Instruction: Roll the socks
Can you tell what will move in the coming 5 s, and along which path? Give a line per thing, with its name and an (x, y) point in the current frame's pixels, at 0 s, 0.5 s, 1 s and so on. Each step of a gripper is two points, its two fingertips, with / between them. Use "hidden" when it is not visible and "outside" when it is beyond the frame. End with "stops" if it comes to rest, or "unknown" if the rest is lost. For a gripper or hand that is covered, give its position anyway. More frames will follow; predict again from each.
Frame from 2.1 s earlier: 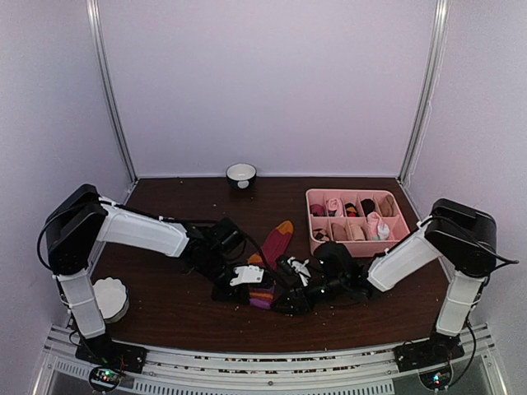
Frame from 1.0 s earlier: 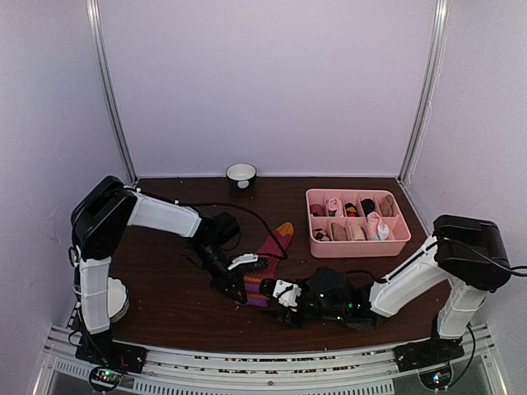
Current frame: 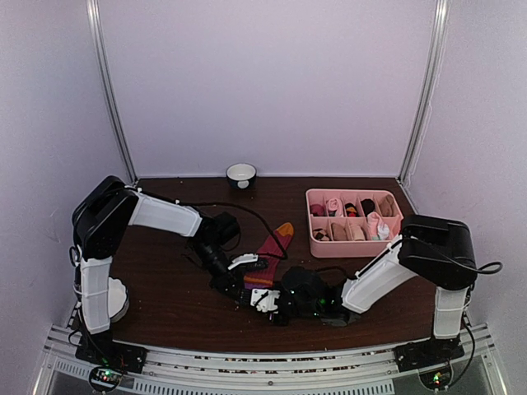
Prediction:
robot's left gripper: (245, 302)/(245, 302) (244, 297)/(242, 306) (242, 292)/(238, 302) (244, 298)/(240, 310) (242, 301)/(241, 304) (249, 305)/(249, 305) (250, 307)/(250, 307) (249, 307)/(249, 308) (246, 304)/(246, 307) (238, 260)/(236, 275) (247, 291)/(242, 305)
robot's right gripper: (251, 307)/(252, 298) (253, 304)/(253, 303) (251, 308)/(251, 307) (251, 304)/(252, 304) (252, 305)/(252, 304) (277, 308)/(281, 302) (274, 326)/(279, 307) (257, 312)/(259, 298) (255, 307)/(256, 305) (254, 304)/(254, 303) (254, 299)/(254, 299)

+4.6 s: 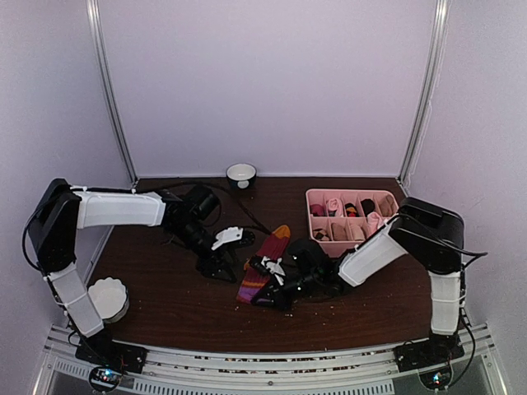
robot's left gripper: (239, 267)/(236, 282) (246, 292)/(242, 304) (249, 288)/(246, 300) (249, 296)/(248, 298) (255, 299)/(255, 300) (250, 301)/(250, 301) (249, 300)/(249, 300) (249, 300)/(249, 300) (249, 300)/(249, 300) (248, 297)/(248, 298) (230, 242)/(234, 260)
robot's right gripper: (254, 304)/(254, 303) (255, 300)/(255, 300) (256, 301)/(257, 301) (256, 300)/(257, 300) (269, 304)/(280, 292) (300, 285)/(324, 276) (289, 310)/(297, 293) (257, 309)/(257, 294) (256, 307)/(257, 296) (255, 300)/(255, 299) (254, 305)/(254, 304)

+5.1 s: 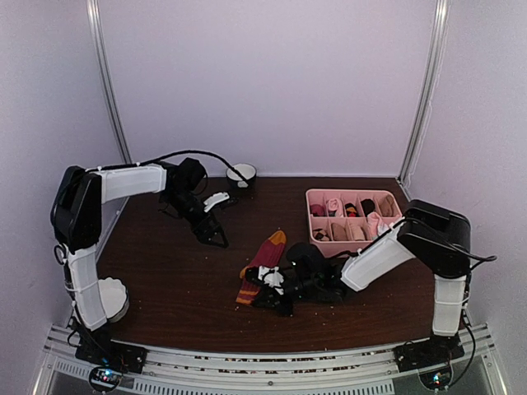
robot's left gripper: (220, 232)/(227, 247) (207, 223)/(217, 243) (241, 278)/(238, 296) (248, 293)/(247, 299) (257, 297)/(256, 298) (253, 296)/(253, 297) (252, 297)/(252, 298) (250, 300)/(250, 300) (250, 300)/(251, 300) (245, 295)/(246, 299) (234, 285)/(233, 297)
robot's right gripper: (254, 306)/(254, 305) (253, 305)/(254, 304) (255, 300)/(255, 300) (255, 299)/(255, 298) (269, 302)/(271, 300) (283, 313)/(295, 298) (299, 295)/(322, 278) (266, 319)/(271, 298) (255, 306)/(256, 294) (256, 302)/(257, 299) (257, 300)/(258, 298)

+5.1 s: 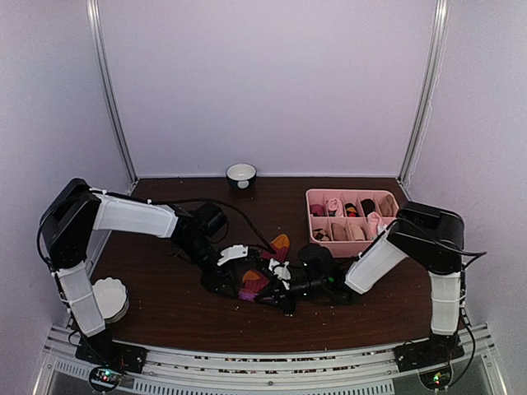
robot's left gripper: (239, 285)/(237, 298) (248, 275)/(246, 288) (243, 265)/(242, 280) (252, 288)/(248, 301) (251, 287)/(247, 301) (253, 286)/(251, 296) (253, 294)/(252, 298) (253, 293)/(253, 294) (249, 298)/(248, 299) stops
robot's right gripper: (258, 300)/(258, 298) (259, 301)/(259, 300) (260, 299)/(260, 298) (260, 295)/(260, 294) (260, 298)/(261, 298) (260, 299)/(261, 298) (261, 296)/(262, 295) (281, 296)/(286, 290) (305, 284)/(327, 275) (286, 314)/(298, 288) (262, 313)/(264, 296)

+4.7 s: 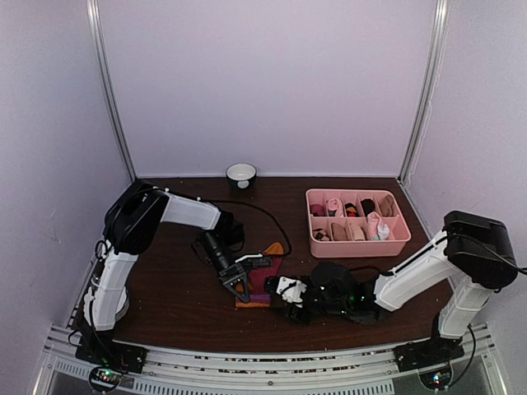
robot's left gripper: (246, 302)/(246, 302) (246, 301)/(246, 301) (244, 297)/(247, 298) (237, 272)/(239, 284) (242, 282)/(239, 296) (242, 279)/(239, 295) (244, 284)/(240, 299) (246, 287)/(244, 298) (248, 290)/(248, 292) (244, 290)/(244, 291) (243, 291)/(243, 291)
robot's right gripper: (270, 309)/(275, 289) (255, 310)/(256, 296) (251, 305)/(251, 302) (254, 305)/(254, 302) (257, 303)/(257, 302) (257, 303)/(257, 301) (258, 302)/(258, 301) (259, 302)/(259, 301) (263, 298)/(267, 291) (287, 293)/(303, 278) (288, 294)/(307, 276)

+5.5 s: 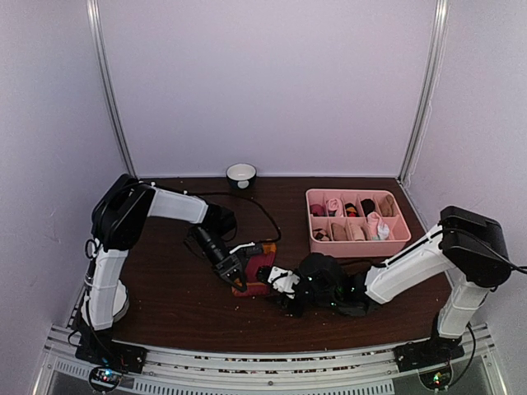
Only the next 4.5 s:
robot's left gripper: (243, 291)/(244, 291) (243, 290)/(244, 290) (243, 290)/(244, 290) (230, 277)/(233, 285) (240, 270)/(236, 287) (251, 282)/(250, 291) (250, 283)/(250, 284) (249, 282)/(249, 282) (248, 283)/(249, 284) (247, 291)/(248, 291)
robot's right gripper: (266, 298)/(271, 285) (252, 304)/(256, 278) (251, 295)/(252, 287) (253, 288)/(253, 286) (258, 292)/(259, 291) (259, 293)/(260, 292) (268, 294)/(272, 289) (282, 298)/(289, 290) (270, 304)/(277, 284) (253, 296)/(256, 279)

